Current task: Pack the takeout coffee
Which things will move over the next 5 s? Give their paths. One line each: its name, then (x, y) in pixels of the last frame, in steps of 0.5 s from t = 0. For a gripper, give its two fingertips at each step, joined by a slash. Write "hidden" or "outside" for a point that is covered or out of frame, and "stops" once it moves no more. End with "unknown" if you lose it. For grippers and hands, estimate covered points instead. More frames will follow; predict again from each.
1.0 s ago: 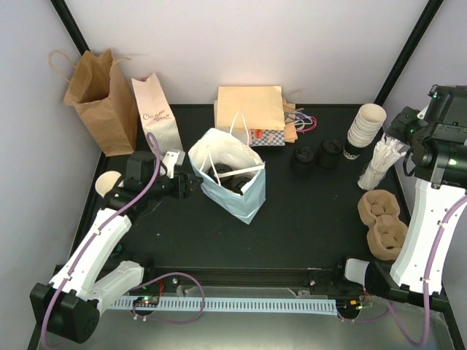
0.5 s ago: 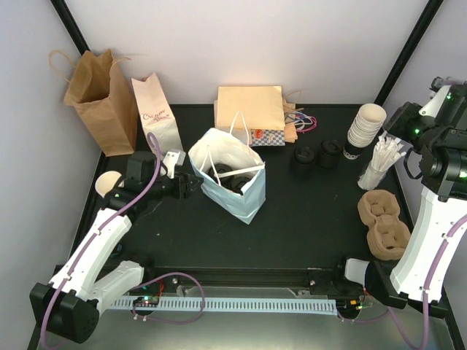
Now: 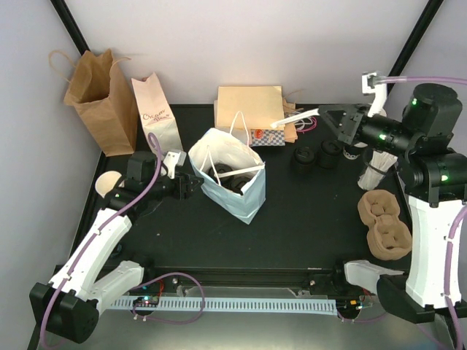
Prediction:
light blue paper bag: (229, 176) (229, 176) (229, 176) (229, 176) (229, 176) (229, 176) (229, 175) (232, 173) (237, 171) (241, 168) (241, 168)
white wrapped straw: (296, 117) (264, 122) (249, 136) (248, 149) (243, 155) (233, 157) (234, 166) (238, 171) (246, 165) (253, 160) (254, 160)
white wrapped straw: (240, 171) (240, 171) (240, 171) (240, 171) (240, 171) (240, 171) (240, 171) (242, 168) (249, 163) (255, 158) (255, 158)
robot's left gripper: (190, 177)/(203, 181) (190, 177)/(203, 181) (190, 178)/(203, 181) (190, 178)/(203, 182) (190, 178)/(203, 182) (190, 178)/(203, 182) (190, 178)/(203, 182) (197, 176)/(209, 179) (202, 174)/(214, 174) (194, 172)/(207, 173) (182, 163)/(199, 165)
robot's right gripper: (321, 109)/(321, 109) (299, 110)/(299, 110) (273, 132)/(273, 132) (271, 147)/(271, 147) (262, 153)/(262, 153) (244, 144)/(244, 144) (248, 151)/(267, 142) (251, 152)/(272, 143) (255, 141)/(276, 133) (260, 147)/(280, 139) (274, 161)/(299, 151)

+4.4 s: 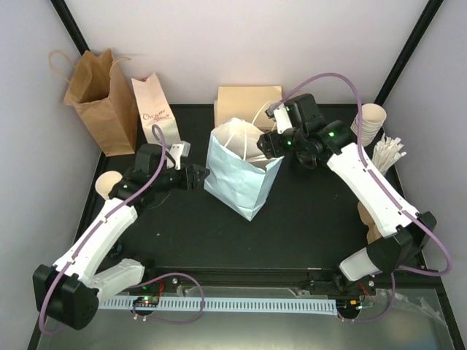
light blue paper bag: (242, 168) (241, 168) (241, 168) (241, 168) (238, 170) (234, 174) stops
white wrapped straw: (253, 160) (254, 160) (255, 160) (255, 160) (245, 165) (241, 170) stops
white wrapped straw: (255, 158) (255, 158) (256, 158) (256, 158) (253, 159) (250, 167) stops
robot's left gripper: (196, 171)/(209, 172) (184, 167)/(200, 168) (186, 143)/(204, 143) (197, 130)/(214, 130) (203, 140)/(217, 140) (197, 160)/(210, 160) (190, 146)/(209, 148) (150, 148)/(174, 146) (148, 182)/(172, 173) (139, 171)/(166, 166) (138, 167)/(166, 164)
robot's right gripper: (259, 145)/(278, 137) (274, 156)/(298, 146) (271, 163)/(296, 157) (271, 150)/(297, 149) (260, 164)/(283, 162) (256, 181)/(279, 178) (254, 162)/(283, 157) (282, 149)/(315, 145) (313, 161)/(343, 163) (315, 162)/(339, 161) (315, 161)/(338, 159)

